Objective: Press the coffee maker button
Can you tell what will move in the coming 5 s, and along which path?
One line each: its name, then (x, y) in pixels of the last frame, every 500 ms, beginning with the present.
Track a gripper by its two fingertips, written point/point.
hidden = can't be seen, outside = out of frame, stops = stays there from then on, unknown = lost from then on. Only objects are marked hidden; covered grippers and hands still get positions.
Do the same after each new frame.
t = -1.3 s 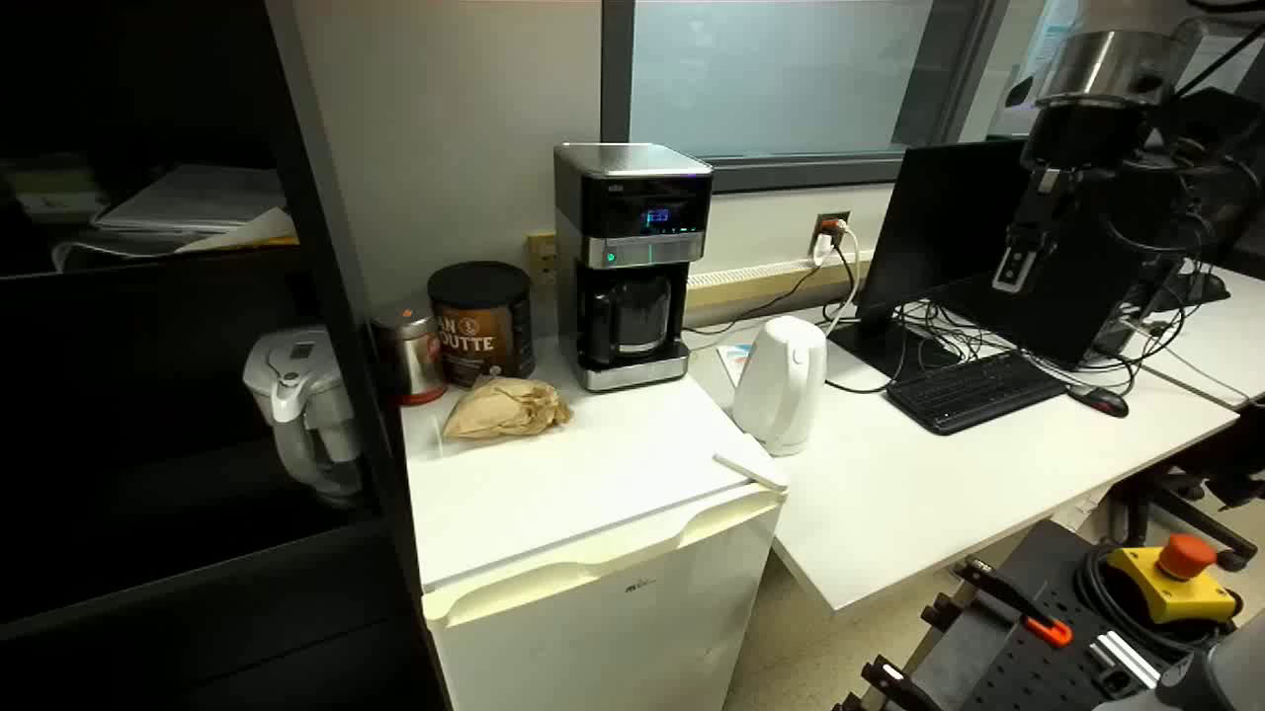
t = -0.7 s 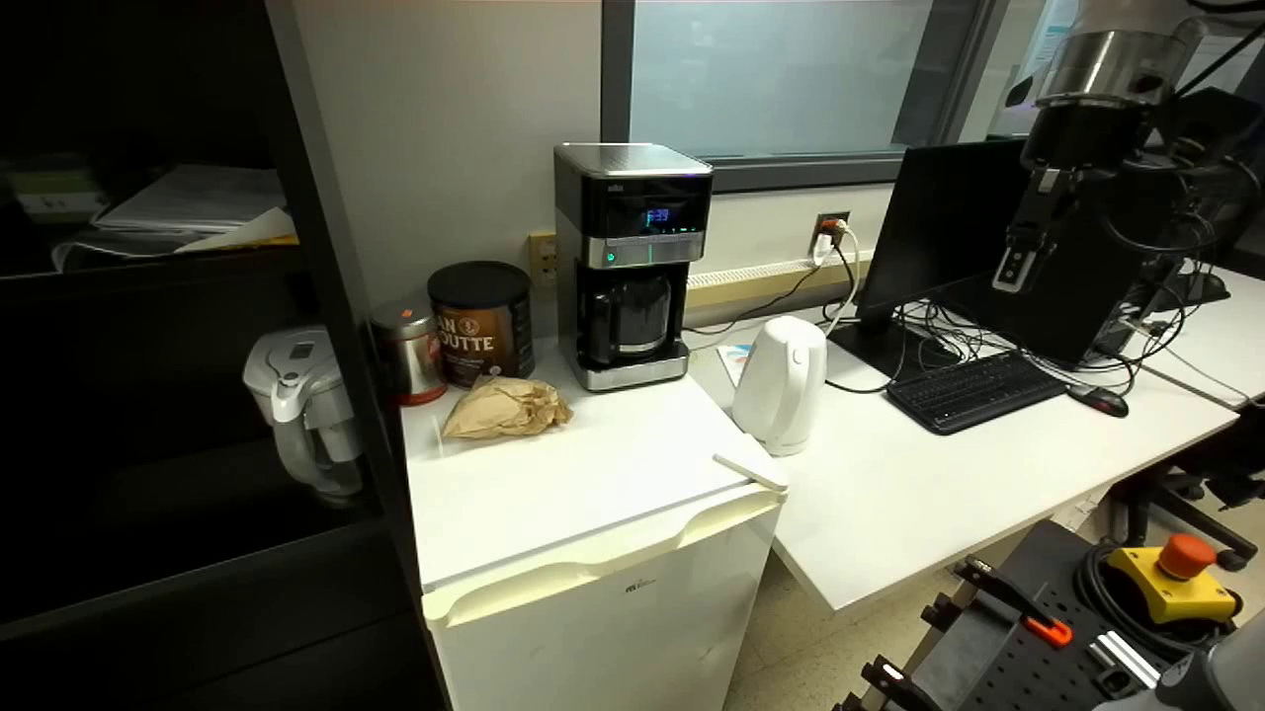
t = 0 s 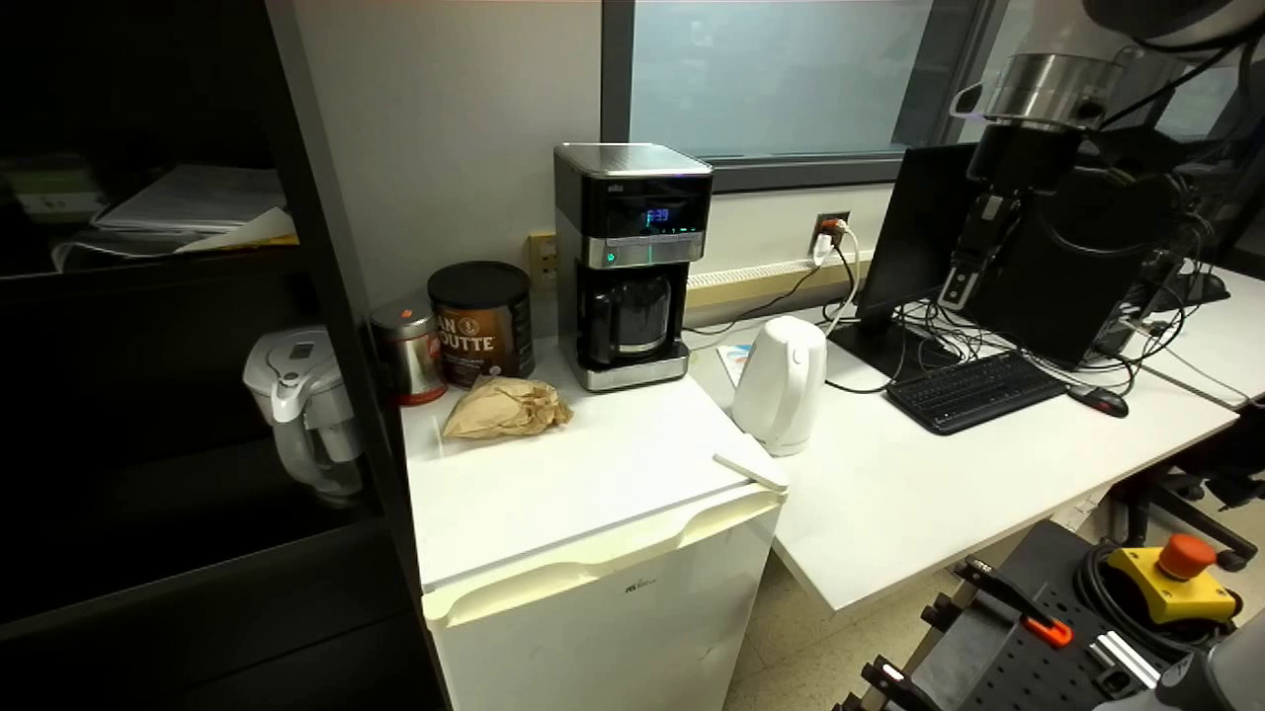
gripper: (961, 293)/(948, 307) (886, 294)/(877, 331) (816, 283)/(812, 337) (777, 277)/(775, 309) (743, 259)/(743, 260) (719, 252)/(718, 253) (700, 248)/(699, 249) (688, 242)/(688, 243) (686, 243)/(686, 244) (686, 234)/(686, 235) (695, 232)/(695, 233)

